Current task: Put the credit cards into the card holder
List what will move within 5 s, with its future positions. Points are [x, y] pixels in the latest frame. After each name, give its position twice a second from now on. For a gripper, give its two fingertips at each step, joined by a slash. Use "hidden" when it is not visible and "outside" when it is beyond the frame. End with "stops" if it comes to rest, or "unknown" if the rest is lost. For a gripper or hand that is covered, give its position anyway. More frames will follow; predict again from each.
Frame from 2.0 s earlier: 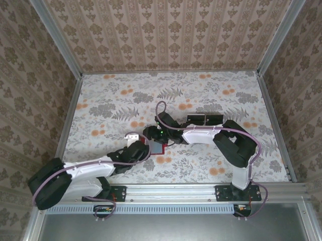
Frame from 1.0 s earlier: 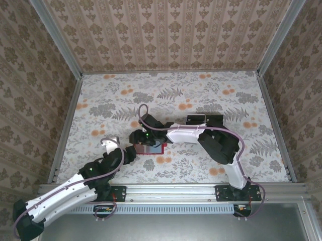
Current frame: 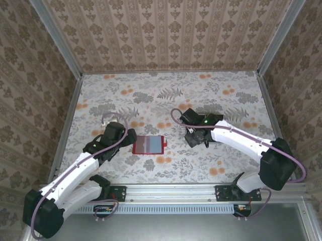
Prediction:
black credit card: hidden hidden hidden hidden hidden hidden hidden hidden [165, 131] [158, 134] [148, 141]
robot's right gripper: [192, 141]/[200, 135] [191, 145]/[198, 139] [188, 139]/[194, 133] [182, 132]/[188, 126] [183, 134]/[190, 128] [189, 136]/[194, 130] [192, 134]/[194, 131] [191, 130]/[191, 130] [179, 123]/[179, 123] [154, 138]/[154, 138] [150, 143]/[151, 143]

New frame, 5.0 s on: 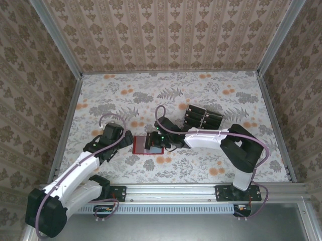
black credit card: [148, 141] [153, 141] [155, 137] [156, 135] [156, 136] [155, 137] stops
robot's left gripper: [111, 142]/[128, 136] [115, 143]/[132, 138] [124, 142]/[142, 140] [124, 145]/[142, 145] [122, 146]/[140, 145] [122, 147]/[140, 146] [121, 148]/[139, 147] stops
robot's right gripper: [150, 143]/[151, 143] [160, 143]/[160, 143] [157, 139]/[158, 139] [159, 137]/[160, 137] [158, 138]/[159, 139] [158, 140]/[159, 140] [157, 141]/[158, 141] [156, 144]/[156, 144] [156, 144]/[157, 144] [159, 139]/[160, 139] [157, 141]/[158, 141]

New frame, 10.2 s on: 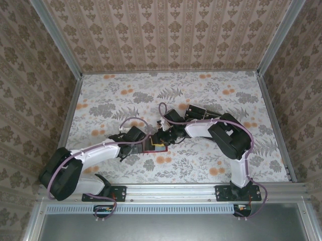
black credit card: [150, 143] [151, 143] [152, 144] [150, 144] [149, 144] [147, 145] [147, 145] [146, 145] [143, 146] stops
robot's left gripper: [119, 147]/[136, 146] [113, 144]/[131, 140] [114, 148]/[132, 144] [116, 148]/[133, 145] [117, 148]/[134, 145] [113, 148]/[131, 144] [111, 152]/[129, 148] [113, 150]/[130, 147] [114, 150]/[131, 147] [111, 148]/[129, 143] [110, 151]/[127, 146]
robot's right gripper: [152, 144]/[155, 145] [155, 142]/[161, 143] [154, 143]/[158, 143] [153, 143]/[155, 143] [148, 144]/[149, 144] [147, 138]/[152, 138] [148, 143]/[153, 143] [146, 145]/[151, 144] stops

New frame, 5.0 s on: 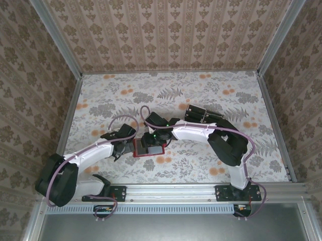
red card holder: [148, 146] [148, 147] [146, 148] [145, 149] [154, 145] [156, 142] [156, 142] [156, 142] [155, 142] stops
black credit card: [143, 146] [142, 147] [140, 148] [138, 149] [147, 144] [149, 142] [149, 142] [149, 142] [148, 141] [145, 141] [145, 141]
robot's left gripper: [110, 151]/[127, 146] [109, 152]/[127, 147] [110, 152]/[127, 147] [110, 152]/[128, 147] [111, 149]/[129, 144] [115, 149]/[133, 145] [117, 149]/[134, 145] [117, 149]/[135, 145] [118, 150]/[135, 146] [120, 150]/[137, 147] [114, 140]/[131, 134]
robot's right gripper: [144, 145]/[149, 144] [143, 148]/[149, 147] [141, 149]/[146, 149] [138, 151]/[144, 150] [147, 145]/[155, 145] [150, 143]/[156, 143] [154, 143]/[157, 143] [154, 142]/[156, 142] [152, 142]/[154, 143] [149, 142]/[151, 143] [149, 143]/[151, 143]

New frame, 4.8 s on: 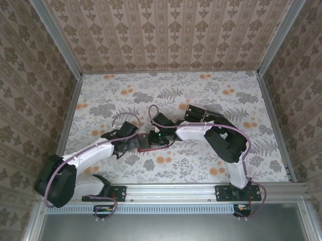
robot's left gripper: [117, 147]/[134, 142] [116, 139]/[133, 135] [117, 140]/[134, 136] [116, 139]/[133, 134] [117, 143]/[134, 138] [120, 144]/[138, 141] [121, 147]/[138, 143] [125, 151]/[142, 148] [132, 148]/[150, 147] stops
robot's right gripper: [149, 143]/[151, 143] [149, 143]/[151, 143] [147, 146]/[150, 146] [150, 137]/[158, 137] [161, 145]/[169, 145] [153, 138]/[161, 137] [153, 141]/[160, 141] [150, 141]/[157, 142] [149, 139]/[156, 141] stops

